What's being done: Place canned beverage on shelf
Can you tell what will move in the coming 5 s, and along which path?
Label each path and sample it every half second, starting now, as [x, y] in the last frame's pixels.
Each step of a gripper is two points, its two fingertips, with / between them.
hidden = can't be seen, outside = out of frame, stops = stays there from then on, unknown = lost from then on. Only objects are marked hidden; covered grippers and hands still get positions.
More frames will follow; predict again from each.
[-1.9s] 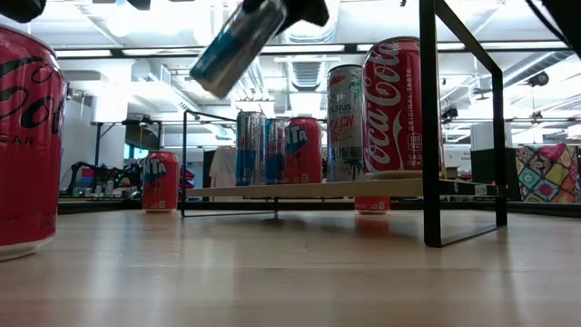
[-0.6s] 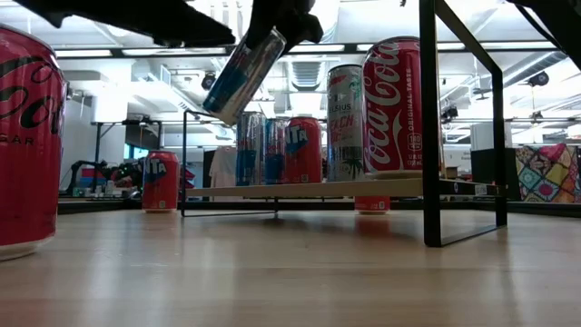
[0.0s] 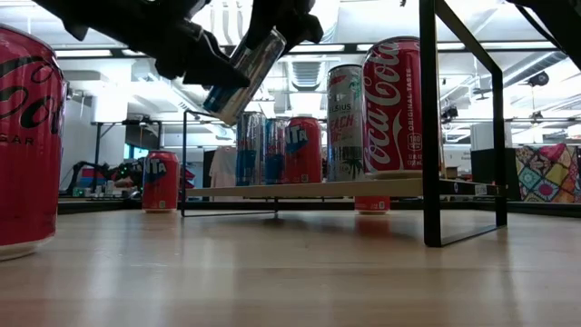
silver and blue Red Bull can: [243, 74] [243, 73] [244, 66] [241, 48] [200, 0] [194, 0] [196, 0] [196, 0] [210, 9] [215, 65] [218, 85]
robot's left gripper: [249, 77]/[249, 85] [249, 78]/[248, 85] [249, 74]/[249, 81] [246, 53]/[246, 57] outside outside outside outside outside outside outside
robot's right gripper: [253, 48]/[268, 63] [252, 48]/[267, 63] [247, 27]/[268, 53] outside outside outside outside outside outside [201, 43]/[221, 55] [198, 47]/[218, 60]

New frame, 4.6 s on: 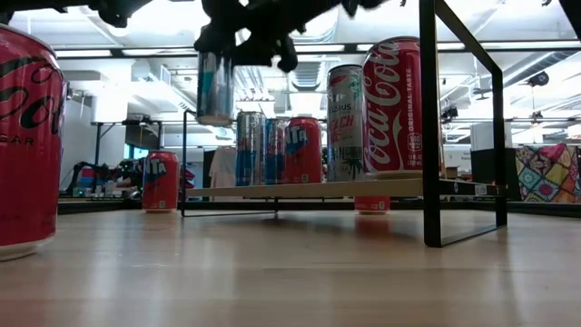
silver and blue Red Bull can: [216, 79] [219, 87] [222, 95] [225, 103] [223, 95] [216, 99] [211, 113] [217, 120] [218, 132] [222, 139] [226, 141]
robot's right gripper: [200, 48]/[220, 60] [199, 50]/[218, 63] [200, 61]/[220, 72] [208, 77]/[227, 86] [199, 58]/[219, 71] [205, 66]/[225, 77] [191, 76]/[213, 85] [205, 93]/[226, 99] [201, 108]/[223, 113] [203, 112]/[225, 116] [206, 117]/[227, 121]

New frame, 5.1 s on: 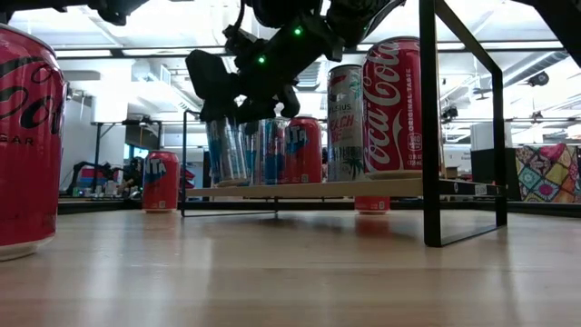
robot's right gripper: [206, 118]/[228, 121] [206, 116]/[233, 120] [207, 112]/[235, 117] [211, 94]/[238, 100] [216, 56]/[240, 65] [246, 78]/[247, 79] [245, 109]/[245, 109] [247, 112]/[248, 112] [236, 111]/[237, 111] [237, 126]/[238, 126] [232, 128]/[232, 128]

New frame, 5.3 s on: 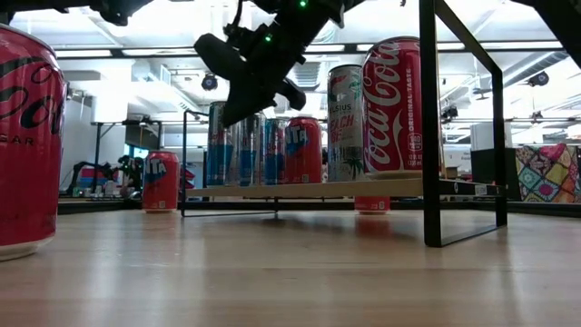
robot's left gripper: outside outside outside [182, 40]/[170, 36] [198, 73]/[198, 73] [206, 76]/[206, 76] [201, 52]/[201, 52] [195, 48]/[195, 48] stops
robot's right gripper: [226, 123]/[227, 123] [224, 117]/[225, 117] [239, 108]/[239, 108] [243, 109]/[244, 109] [244, 106]/[245, 106] [248, 95]/[248, 95] [229, 94]/[230, 94] [231, 103]/[231, 103] [233, 104]/[233, 105] [228, 99]/[228, 99] [225, 105]/[226, 106]

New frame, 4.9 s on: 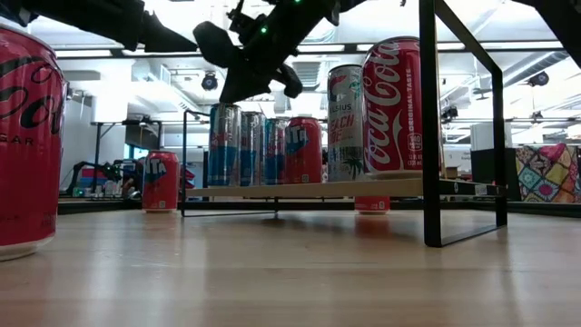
robot's left gripper: [196, 48]/[196, 48] [196, 48]/[196, 48] [196, 57]/[196, 57] [197, 54]/[197, 54] [197, 54]/[197, 54] [197, 54]/[197, 54] [197, 54]/[197, 54] [197, 54]/[197, 54] [197, 55]/[197, 55] [208, 98]/[208, 98] [215, 106]/[215, 106]
robot's right gripper: [224, 104]/[224, 104] [227, 103]/[227, 104] [217, 96]/[218, 96] [220, 99]/[221, 99] [220, 94]/[220, 94] [221, 88]/[222, 88] [243, 93]/[244, 94] [239, 109]/[240, 109] [235, 105]/[235, 105] [242, 90]/[242, 91] [239, 106]/[239, 107]

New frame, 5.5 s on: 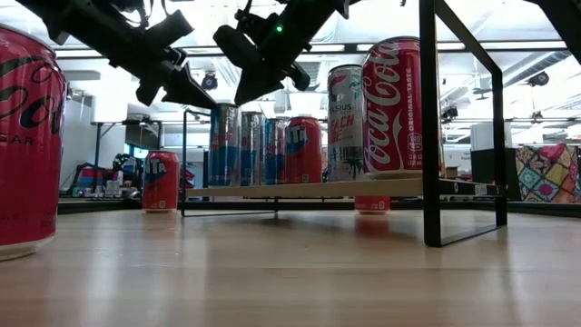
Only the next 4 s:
robot's left gripper: [214, 106]/[214, 106] [214, 103]/[214, 103] [207, 74]/[207, 74] [209, 43]/[209, 43] [213, 16]/[213, 16] outside outside outside outside
robot's right gripper: [237, 104]/[238, 104] [234, 91]/[234, 91] [243, 68]/[243, 68] [260, 20]/[260, 20] outside outside outside outside outside

